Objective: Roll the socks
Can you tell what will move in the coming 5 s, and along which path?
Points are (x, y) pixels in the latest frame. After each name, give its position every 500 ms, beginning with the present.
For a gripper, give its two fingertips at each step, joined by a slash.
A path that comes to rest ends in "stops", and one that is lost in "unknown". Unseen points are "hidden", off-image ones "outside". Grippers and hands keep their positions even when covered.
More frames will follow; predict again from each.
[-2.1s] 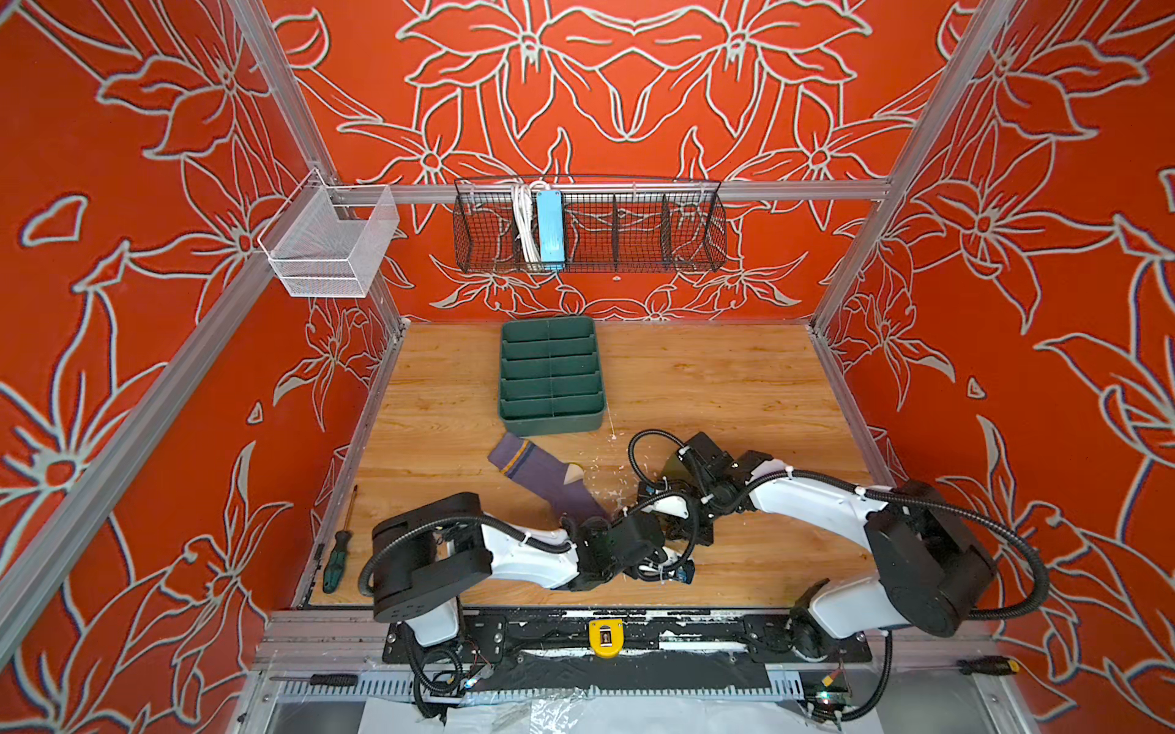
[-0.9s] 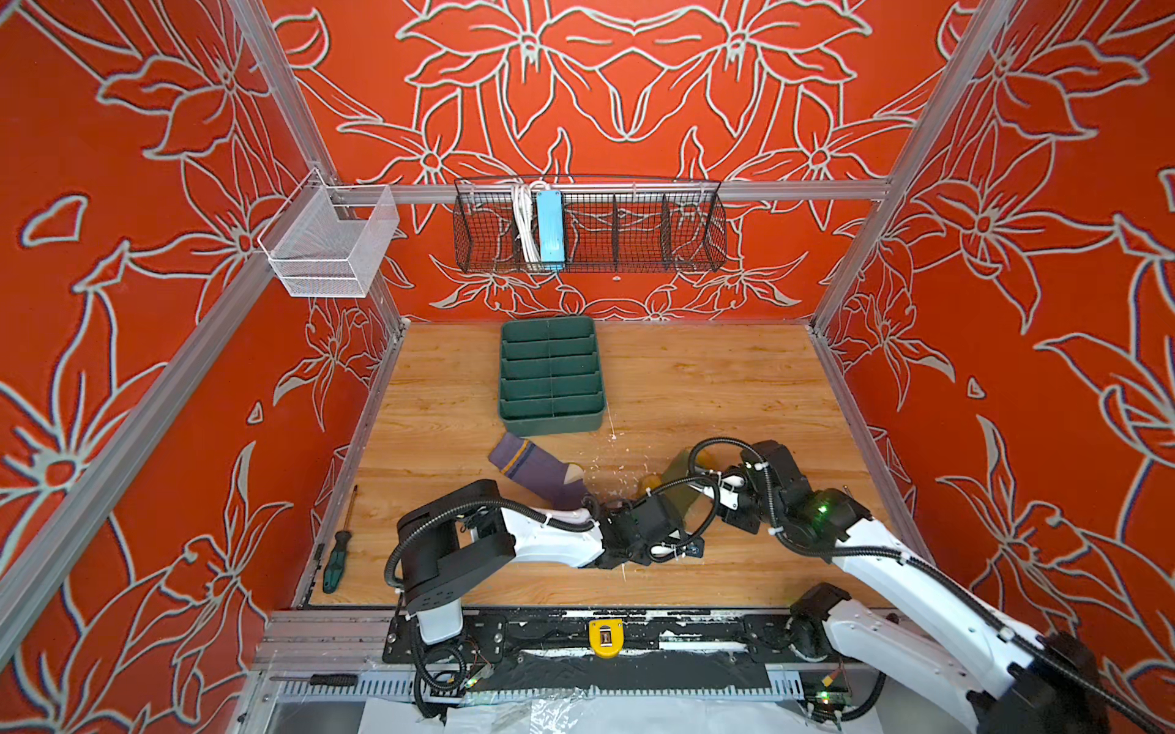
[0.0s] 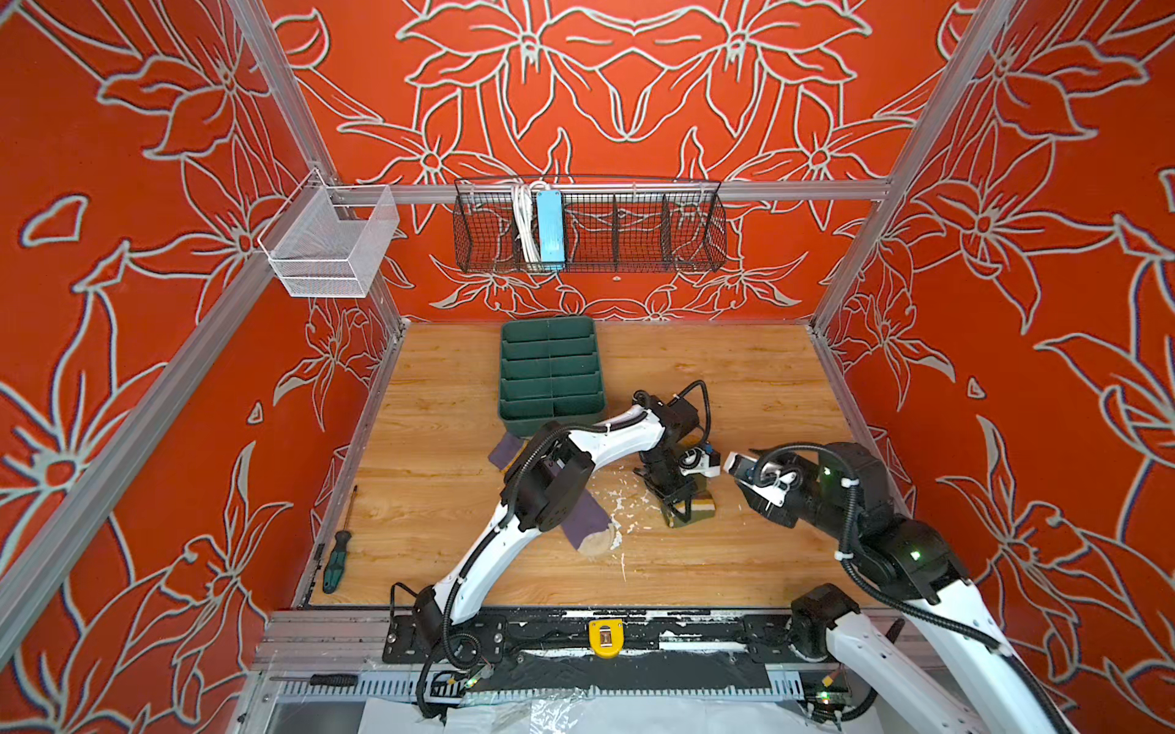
olive green sock: (687, 486) (687, 486) (685, 486) (684, 486) (680, 487) (669, 498) (662, 509) (661, 511) (663, 508) (663, 504) (667, 490)
robot's left gripper: (684, 518)/(686, 520) (684, 519)/(686, 520) (683, 519)/(687, 522) (671, 508)/(691, 523) (606, 401)/(638, 427) (577, 393)/(605, 442) (632, 490)/(626, 542) (656, 535)/(647, 563) (659, 515)/(657, 528) (660, 517)/(659, 524) (651, 519)/(650, 526)
robot's right gripper: (733, 480)/(747, 452) (704, 537)/(702, 508) (691, 523)/(689, 499) (690, 523)/(689, 515) (686, 530)/(686, 522) (671, 534)/(671, 526) (663, 537)/(663, 531) (663, 537)/(663, 531) (665, 535)/(665, 529) (670, 533)/(670, 527) (697, 531)/(702, 493)

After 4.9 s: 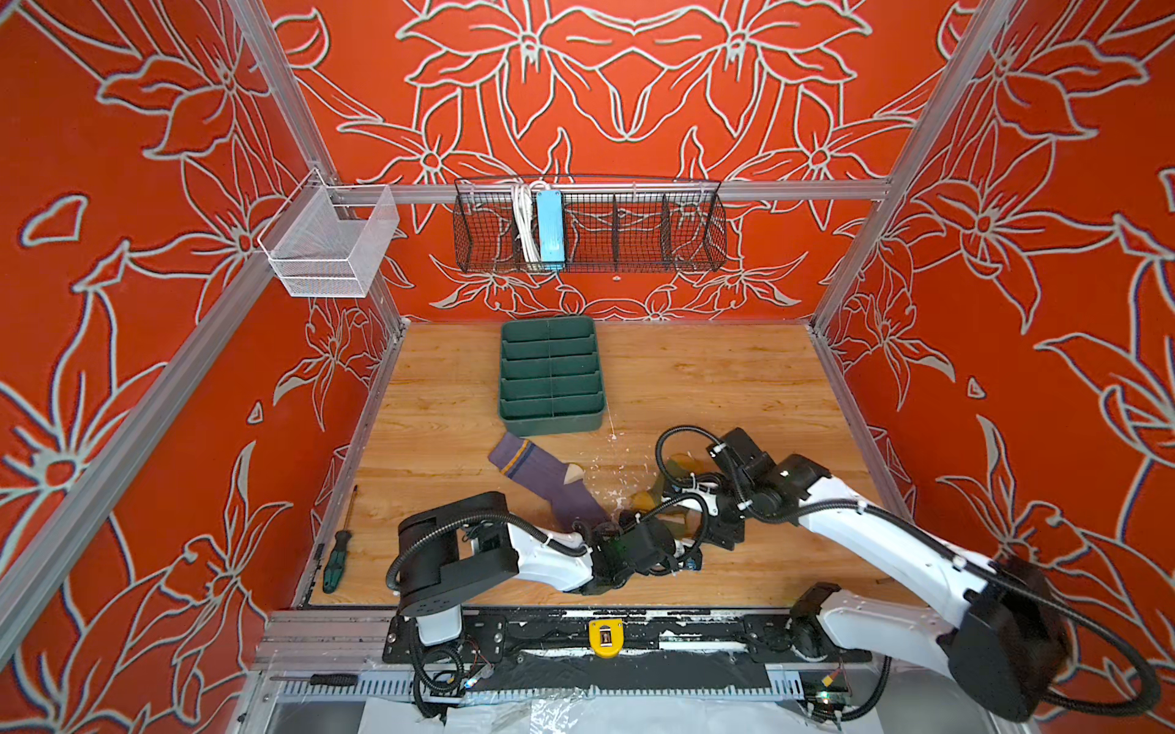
olive green sock: (666, 492) (672, 483) (676, 498) (676, 505) (675, 505) (673, 505) (663, 502) (657, 513) stops
robot's left gripper: (652, 519)/(651, 526) (661, 517)/(660, 524) (667, 516)/(670, 521) (672, 527)/(675, 530) (672, 527)/(675, 530) (671, 525)/(674, 528) (641, 501)/(655, 519) (597, 416)/(622, 447) (599, 425)/(610, 470) (646, 532)/(629, 569) (658, 516)/(652, 549)
robot's right gripper: (693, 537)/(696, 501) (736, 435)/(774, 407) (753, 424)/(801, 397) (707, 542)/(711, 500) (685, 532)/(683, 494) (681, 523)/(680, 518) (665, 528)/(665, 522) (667, 542)/(667, 536) stops

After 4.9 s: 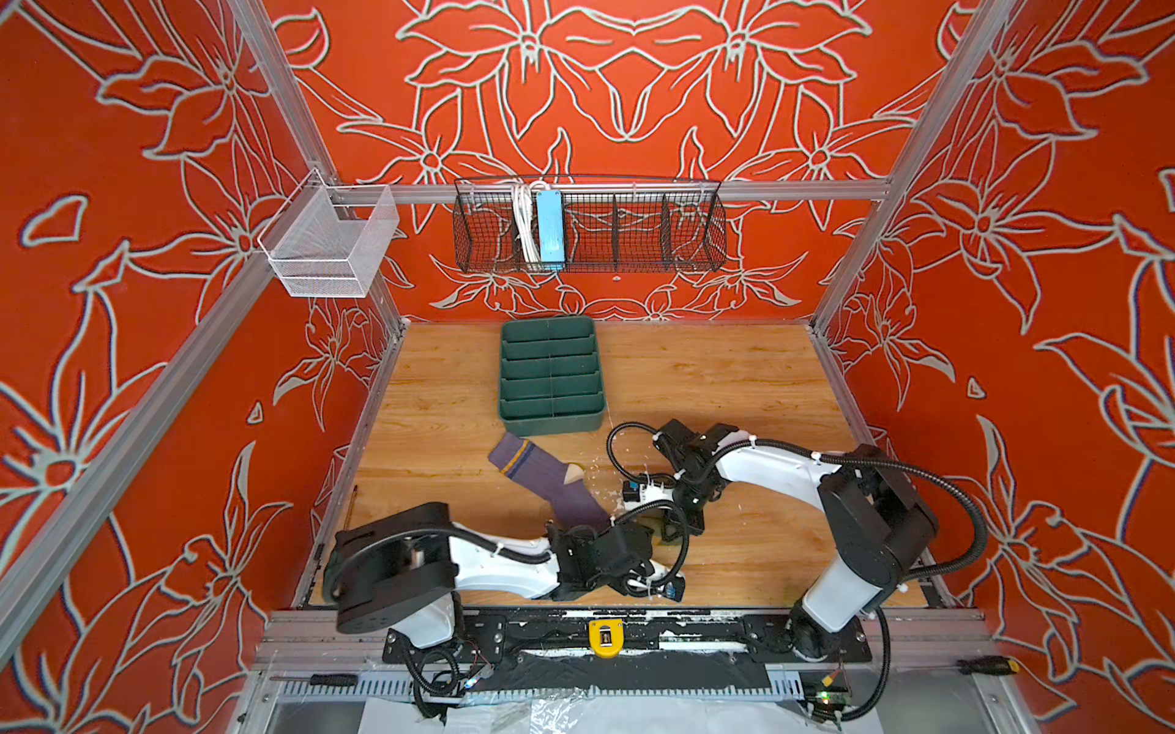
olive green sock: (661, 519) (663, 514) (668, 508) (676, 499) (682, 511) (684, 513) (685, 514) (680, 514) stops
robot's left gripper: (652, 529)/(641, 563) (660, 515)/(659, 527) (654, 523)/(653, 528) (663, 525)/(663, 532) (674, 522)/(676, 527) (678, 528)/(682, 530) (680, 534)/(683, 535) (675, 532)/(681, 534) (659, 496)/(669, 500) (605, 411)/(618, 429) (621, 456)/(627, 491)
robot's right gripper: (664, 538)/(664, 533) (667, 533)/(667, 528) (677, 541)/(680, 497) (729, 444)/(768, 415) (750, 402)/(803, 388) (724, 525)/(737, 484) (697, 548)/(696, 507) (685, 532)/(685, 521) (682, 533)/(682, 526) stops

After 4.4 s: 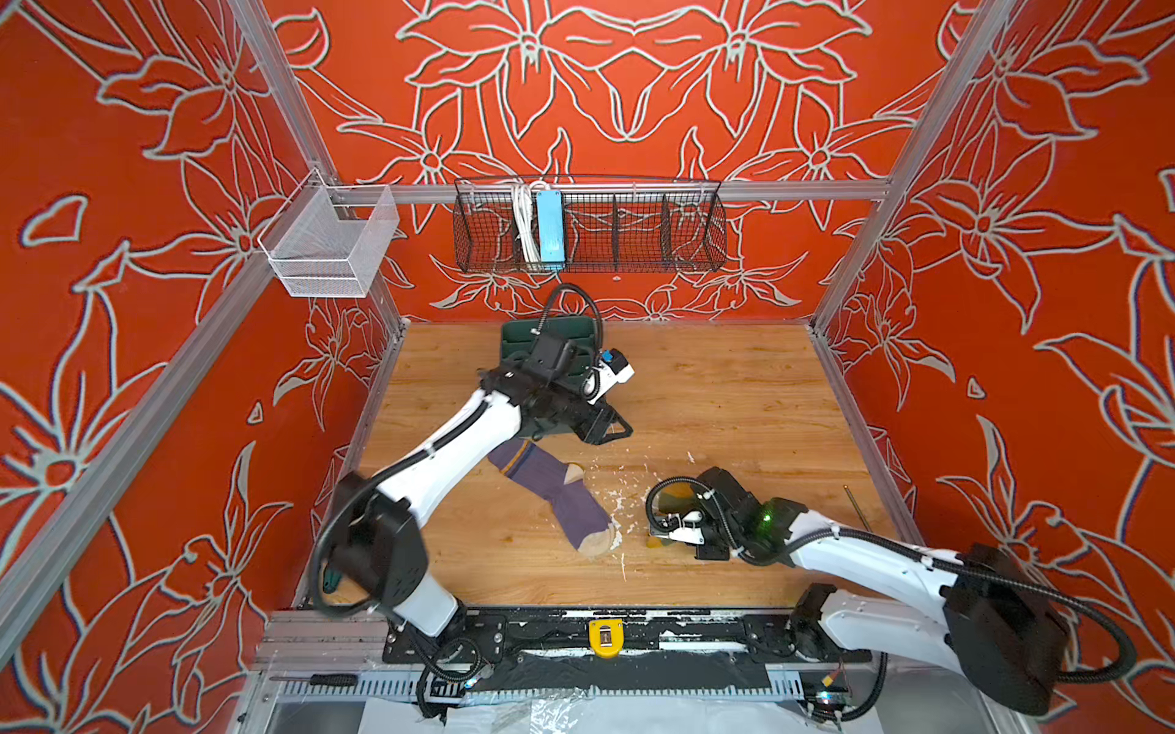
robot's left gripper: (618, 420)/(631, 433) (603, 432)/(613, 465) (639, 524)/(632, 556) (666, 533)/(661, 562) (670, 511)/(669, 535) (677, 519)/(677, 524) (661, 510)/(661, 515) (658, 507)/(658, 513) (656, 506)/(656, 512) (651, 505)/(651, 511) (681, 513)/(682, 519)
robot's right gripper: (679, 534)/(679, 527) (674, 533)/(674, 525) (674, 532)/(675, 525) (675, 522)/(677, 514) (674, 534)/(675, 527) (684, 531)/(685, 524) (711, 525)/(721, 491) (691, 451)/(717, 448) (665, 498)/(688, 512) (646, 476)/(667, 490) (701, 441)/(733, 459)

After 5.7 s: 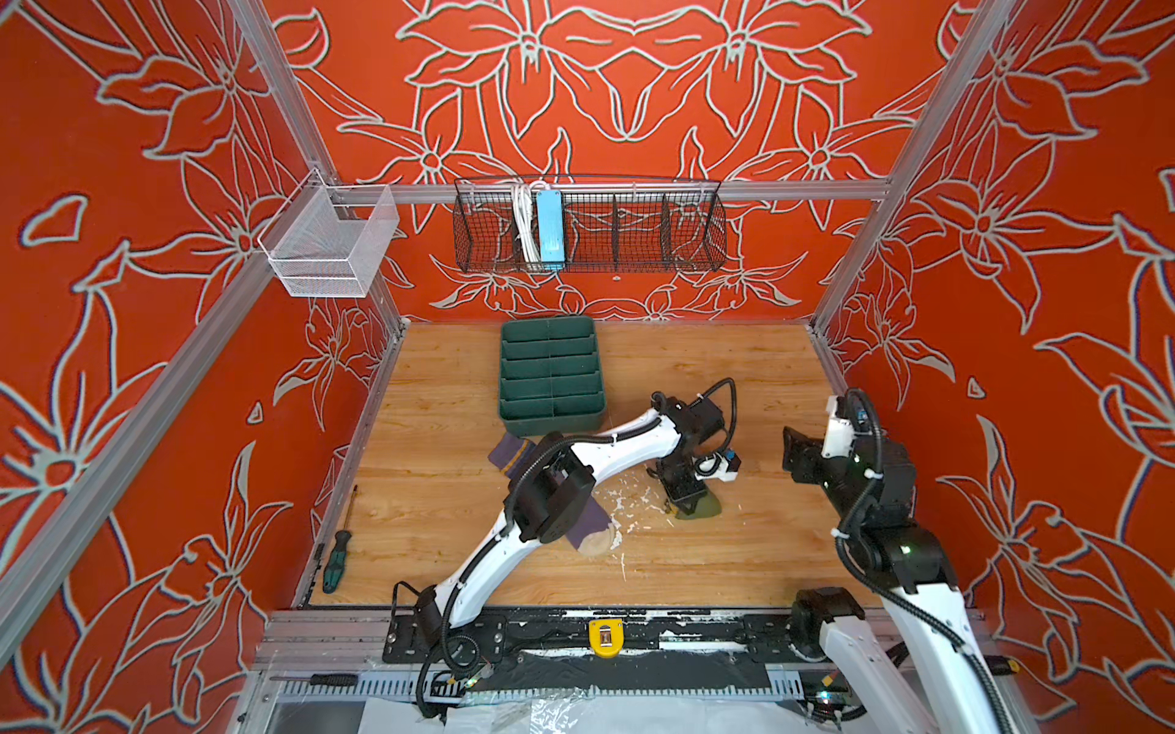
olive green sock: (692, 499) (690, 504) (688, 506) (685, 506) (675, 508) (660, 511) stops
robot's left gripper: (686, 509)/(689, 513) (691, 522)/(694, 524) (691, 523)/(694, 525) (687, 520)/(692, 524) (662, 460)/(677, 482) (590, 390)/(614, 436) (639, 521)/(628, 570) (651, 507)/(642, 543) (647, 504)/(645, 515) stops
robot's right gripper: (781, 427)/(819, 430) (720, 533)/(726, 497) (705, 539)/(702, 505) (698, 522)/(696, 513) (688, 525)/(687, 516) (668, 532)/(668, 523) (661, 532)/(662, 524) (654, 531)/(654, 524) (656, 529)/(657, 522) (662, 539)/(668, 498) (716, 465)/(748, 428)

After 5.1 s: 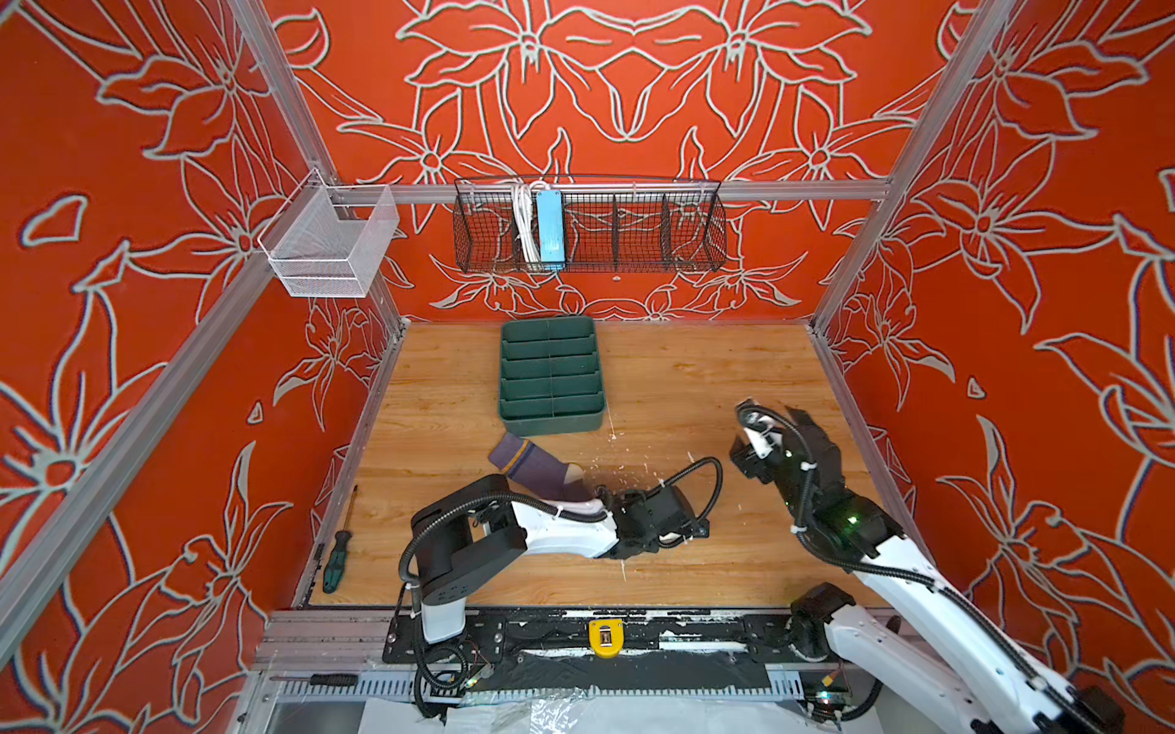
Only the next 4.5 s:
robot's left gripper: (651, 506)/(650, 513) (656, 502)/(658, 509) (657, 502)/(661, 508) (658, 503)/(661, 509) (658, 502)/(661, 507) (648, 491)/(662, 507) (618, 414)/(644, 451) (609, 408)/(624, 467) (651, 512)/(637, 554) (648, 480)/(644, 515)
robot's right gripper: (737, 434)/(783, 408) (744, 431)/(786, 406) (723, 536)/(726, 495) (684, 525)/(681, 490) (673, 505)/(672, 487) (668, 502)/(667, 493) (661, 509)/(661, 500) stops

